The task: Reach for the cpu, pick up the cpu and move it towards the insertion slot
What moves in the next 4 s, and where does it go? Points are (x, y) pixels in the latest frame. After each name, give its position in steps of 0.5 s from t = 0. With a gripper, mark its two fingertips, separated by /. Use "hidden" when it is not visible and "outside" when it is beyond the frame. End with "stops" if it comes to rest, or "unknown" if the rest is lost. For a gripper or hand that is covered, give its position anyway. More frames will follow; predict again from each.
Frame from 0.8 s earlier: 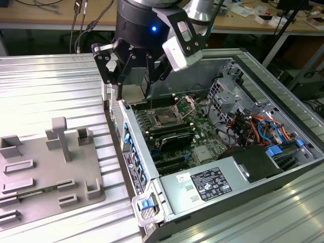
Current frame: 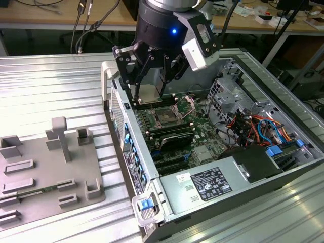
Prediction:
square silver CPU: (148, 94) (153, 94) (158, 94) (164, 91) (171, 88) (177, 85) (182, 82) (185, 80) (188, 78)
gripper: (157, 95)/(136, 98) (160, 95)/(140, 98) (165, 95)/(144, 98) (172, 94)/(152, 97) (179, 91)/(160, 93) (184, 87)/(167, 89) (189, 82)/(173, 84) (194, 81)/(178, 83) (196, 80)/(181, 82)

